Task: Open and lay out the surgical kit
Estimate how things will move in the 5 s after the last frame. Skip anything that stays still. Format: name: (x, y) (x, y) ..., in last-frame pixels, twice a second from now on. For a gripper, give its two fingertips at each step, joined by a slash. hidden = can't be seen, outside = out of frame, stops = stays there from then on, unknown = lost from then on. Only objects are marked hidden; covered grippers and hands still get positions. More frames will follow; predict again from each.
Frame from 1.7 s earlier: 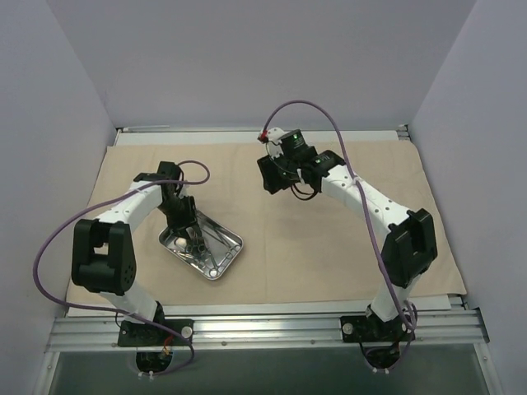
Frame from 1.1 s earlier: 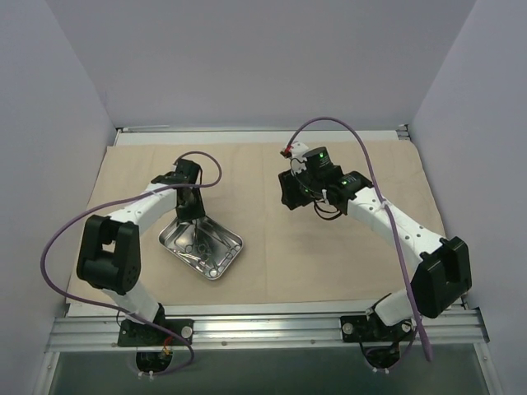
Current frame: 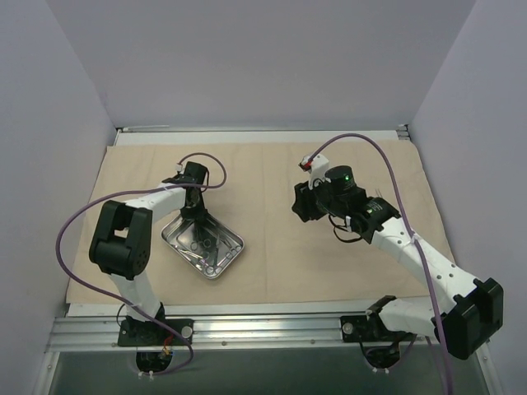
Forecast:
slim ring-handled forceps: (198, 233) (197, 227) (204, 220) (221, 210) (232, 202) (239, 198) (245, 195) (280, 191) (331, 193) (339, 201) (345, 205)
robot's left gripper: (196, 218)/(196, 218) (195, 219)/(195, 219) (201, 203)/(201, 203) (224, 185)/(224, 185) (236, 174)/(236, 174) (243, 170)/(243, 170) (246, 166)/(246, 166) (210, 168)/(218, 165) (198, 194)/(207, 192) (202, 198)/(209, 195) (201, 198)/(208, 195)
robot's right gripper: (293, 207)/(304, 201) (289, 200)/(299, 194) (259, 200)/(268, 192) (236, 196)/(239, 188) (234, 193)/(235, 187) (235, 192)/(236, 187) (235, 188)/(236, 187) (262, 184)/(264, 184) (324, 189)/(327, 188) (334, 200)/(336, 200) (339, 201)/(341, 201)

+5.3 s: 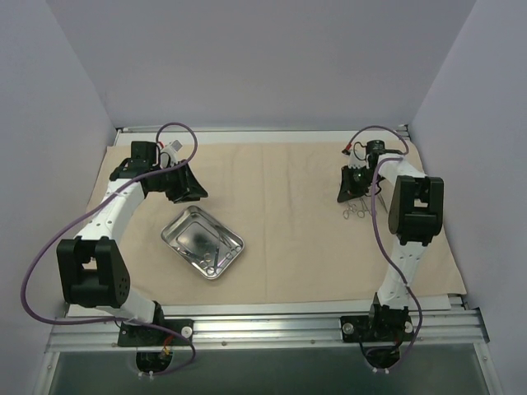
slim ring-handled forceps: (348, 205) (339, 205) (335, 207) (333, 207) (325, 208) (325, 208) (325, 208) (325, 208) (331, 208) (341, 206) (345, 206)
robot's right gripper: (338, 200)/(341, 200) (332, 199)/(334, 200) (330, 200)/(335, 201) (330, 200)/(337, 199) (326, 191)/(334, 189) (317, 193)/(325, 191) (318, 202)/(325, 200) (319, 202)/(323, 201) (325, 201)/(329, 200) (344, 198)/(348, 198) (341, 198)/(344, 198)

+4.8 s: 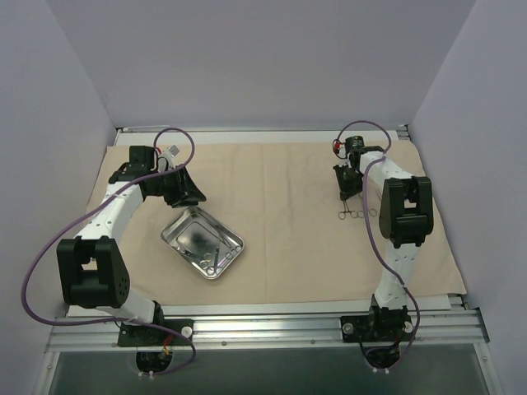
steel surgical scissors: (194, 259) (194, 259) (194, 259) (194, 259) (195, 258) (198, 254) (198, 240) (220, 217) (234, 208) (240, 203) (242, 200)
robot's left gripper: (198, 202)/(205, 198) (197, 206)/(205, 201) (190, 232)/(198, 227) (192, 257)/(202, 249) (196, 262)/(205, 253) (208, 253)/(208, 253) (205, 239)/(205, 239) (224, 226)/(224, 226) (238, 217)/(238, 217) (243, 212)/(243, 212) (244, 210)/(244, 210)
robot's right gripper: (342, 198)/(346, 198) (337, 195)/(345, 194) (281, 186)/(295, 181) (268, 198)/(282, 193) (268, 204)/(282, 199) (267, 205)/(281, 200) (262, 198)/(275, 193) (240, 193)/(250, 190) (240, 195)/(247, 194) (237, 197)/(241, 196) (237, 196)/(238, 196)

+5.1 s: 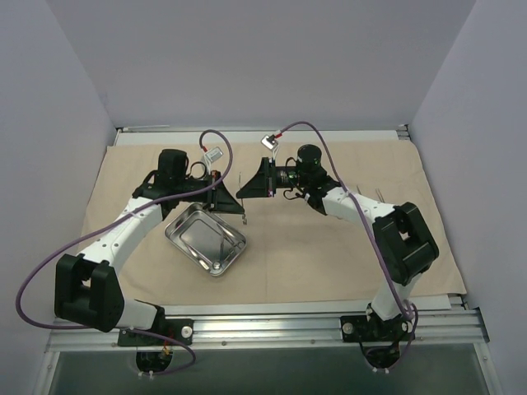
steel surgical scissors: (242, 199) (269, 203) (316, 210) (322, 205) stops
pointed steel scissors: (221, 255) (221, 255) (221, 255) (221, 255) (221, 255) (221, 255) (221, 255) (222, 253) (214, 249) (204, 244) (208, 237)
robot's left gripper: (244, 210)/(244, 210) (211, 211)/(218, 209) (207, 221)/(214, 218) (206, 227)/(215, 224) (210, 234)/(220, 232) (212, 236)/(220, 235) (215, 238)/(224, 237) (224, 232)/(225, 232) (214, 234)/(214, 234) (198, 221)/(198, 221) (201, 214)/(201, 214)
robot's right gripper: (236, 196)/(237, 196) (272, 184)/(276, 184) (313, 205)/(317, 204) (320, 201)/(324, 200) (316, 199)/(328, 197) (314, 177)/(326, 176) (304, 190)/(315, 188) (304, 188)/(315, 186) (283, 188)/(293, 186) (251, 200)/(259, 198) (213, 215)/(225, 209)

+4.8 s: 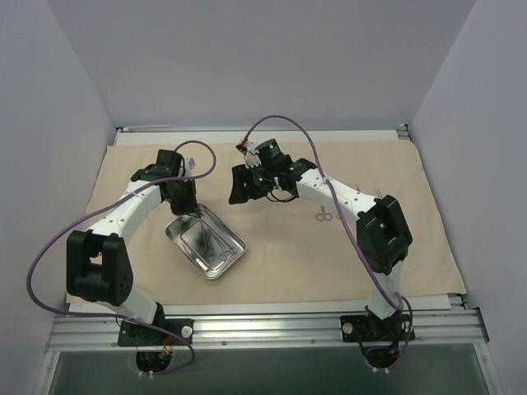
pointed steel scissors: (205, 239) (212, 235) (212, 234) (210, 232) (253, 178) (298, 198) (301, 201) (305, 206) stops
robot's left gripper: (200, 216)/(200, 216) (202, 215)/(202, 215) (203, 215)/(203, 215) (187, 211)/(196, 208) (179, 209)/(188, 205) (189, 218)/(198, 214) (191, 219)/(200, 215) (194, 220)/(204, 217) (202, 225)/(212, 220) (217, 248)/(227, 244) (221, 258)/(232, 255)
robot's right gripper: (230, 202)/(240, 199) (205, 228)/(216, 221) (203, 238)/(211, 232) (202, 233)/(205, 231) (251, 176)/(255, 175) (295, 200)/(299, 199) (298, 204)/(302, 203) (301, 208)/(307, 207) (301, 205)/(310, 204) (307, 187)/(317, 186) (314, 200)/(324, 199)

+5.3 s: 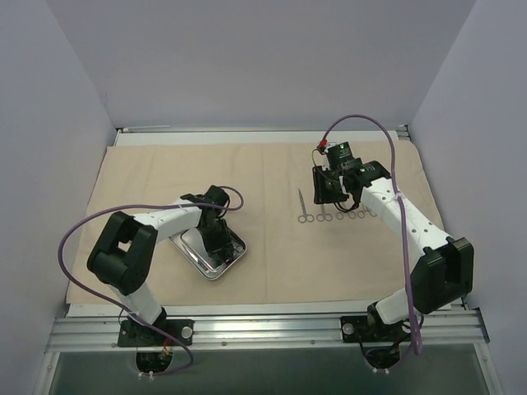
thin ring-handled steel instrument: (226, 241) (225, 239) (221, 236) (220, 235) (218, 235) (217, 235) (216, 232) (214, 213) (217, 206) (221, 206) (221, 205)
flat steel scalpel handle: (194, 255) (191, 249) (188, 241) stops
robot's left gripper: (225, 261)/(232, 258) (221, 256)/(221, 256) (208, 241)/(208, 241) (208, 247)/(214, 245) (212, 250)/(217, 249) (221, 251)/(221, 251) (210, 243)/(210, 243) (204, 231)/(204, 231) (212, 221)/(212, 221) (215, 222)/(215, 222) (209, 221)/(217, 218)
robot's right gripper: (316, 201)/(326, 200) (314, 202)/(323, 201) (287, 204)/(295, 202) (280, 199)/(288, 198) (279, 198)/(286, 197) (280, 203)/(288, 201) (272, 197)/(280, 195) (243, 199)/(252, 198) (219, 193)/(228, 193) (214, 198)/(222, 199) (218, 201)/(220, 201)

